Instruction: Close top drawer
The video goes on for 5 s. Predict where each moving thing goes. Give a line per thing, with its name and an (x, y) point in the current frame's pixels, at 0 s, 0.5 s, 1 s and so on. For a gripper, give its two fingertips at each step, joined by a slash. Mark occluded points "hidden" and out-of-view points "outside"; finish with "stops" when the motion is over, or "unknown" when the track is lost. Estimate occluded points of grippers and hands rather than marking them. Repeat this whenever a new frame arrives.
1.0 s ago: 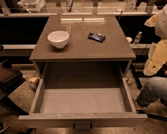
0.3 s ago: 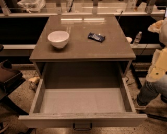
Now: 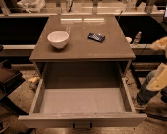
gray drawer with black handle: (83, 95) (83, 95) (83, 95) (83, 95) (83, 95) (83, 95) (83, 94) (83, 88) (83, 81) (83, 79) (83, 76)
yellow two-finger gripper: (150, 47)/(147, 88) (149, 90)/(148, 103) (148, 112)/(148, 116) (145, 122)/(145, 125) (135, 127)/(135, 131) (122, 126)/(123, 130) (109, 125)/(110, 129) (106, 118)/(106, 121) (102, 110)/(102, 114) (101, 103)/(101, 106) (101, 97)/(101, 99)

